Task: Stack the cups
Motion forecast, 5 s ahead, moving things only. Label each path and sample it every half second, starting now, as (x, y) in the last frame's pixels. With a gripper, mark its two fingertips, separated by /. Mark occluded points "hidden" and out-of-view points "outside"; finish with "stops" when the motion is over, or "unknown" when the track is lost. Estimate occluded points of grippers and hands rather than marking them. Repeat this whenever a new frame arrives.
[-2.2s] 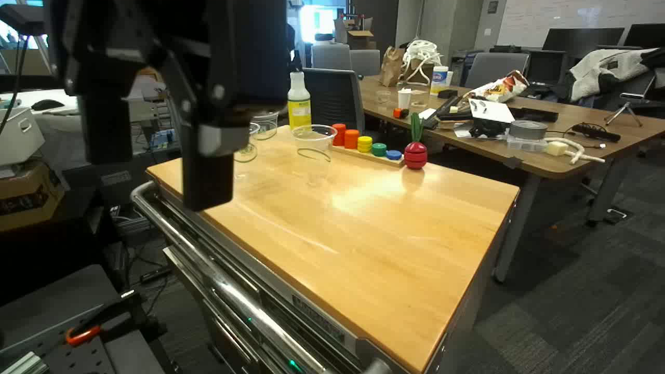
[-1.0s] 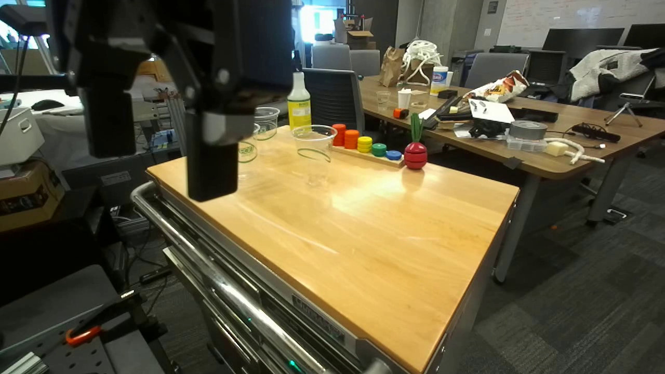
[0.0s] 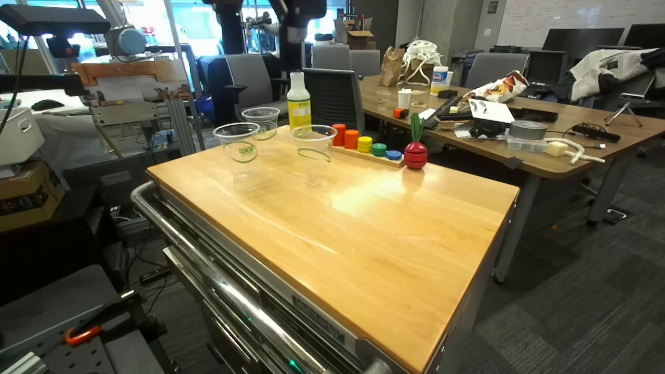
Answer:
clear plastic cup: (315, 155) (315, 155) (315, 155) (315, 155) (315, 155) (315, 155) (316, 155) (308, 130) (274, 115) (238, 99) (214, 91)
gripper: (290, 71)/(237, 57) (324, 79)/(284, 69) (344, 103)/(310, 93) (349, 131)/(316, 119) (342, 156)/(312, 143) (334, 155)/(323, 149) (328, 155)/(327, 154) (322, 131)/(320, 130) (280, 77)/(278, 76) (237, 69)/(235, 69) (222, 80)/(220, 79)

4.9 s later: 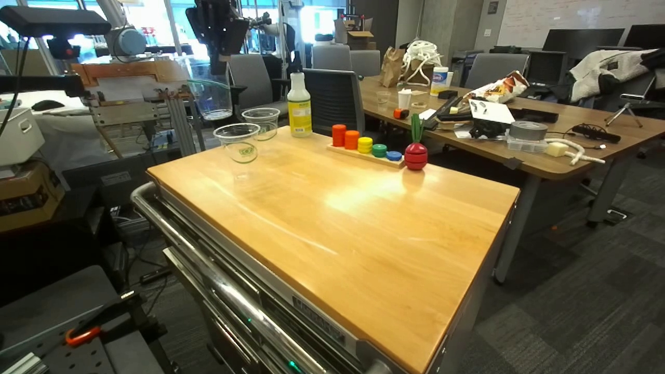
clear plastic cup: (211, 88) (222, 97) (226, 104) (234, 126) (241, 149) (242, 149) (242, 149) (242, 149) (244, 149) (251, 143) (248, 89)
clear plastic cup: (240, 152) (240, 152) (240, 152) (241, 152) (241, 152) (242, 152) (242, 152) (242, 152) (245, 152) (252, 146) (249, 93)
gripper: (221, 76)/(219, 75) (235, 88)/(233, 88) (241, 97)/(239, 96) (245, 112)/(243, 111) (255, 115)/(238, 110) (266, 114)/(231, 106) (269, 135)/(236, 125) (271, 146)/(246, 138) (260, 155)/(254, 152) (262, 150)/(261, 149) (259, 87)/(258, 87)

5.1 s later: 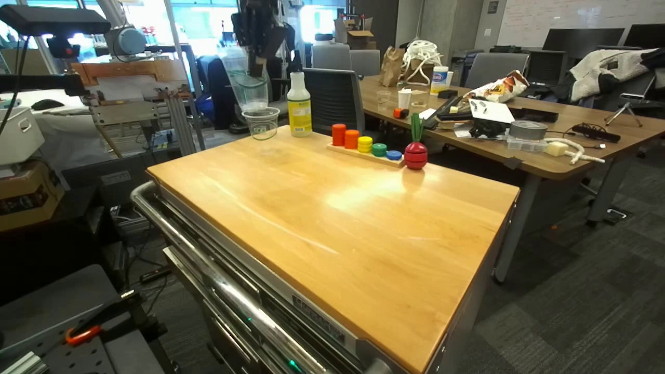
clear plastic cup: (247, 81) (247, 74) (246, 68) (246, 67) (249, 77) (253, 86) (255, 94) (256, 98) (260, 107) (268, 126) (263, 127)
clear plastic cup: (248, 85) (248, 78) (247, 71) (247, 70) (251, 80) (254, 90) (256, 97) (257, 101) (261, 110) (268, 128) (263, 129)
gripper: (256, 77)/(255, 77) (236, 56)/(234, 55) (244, 59)/(242, 59) (264, 66)/(263, 66) (270, 81)/(269, 81) (268, 87)/(266, 87) (268, 95)/(266, 95) (268, 98)/(267, 97) (271, 100)/(268, 99) (286, 95)/(265, 89) (293, 75)/(259, 68)

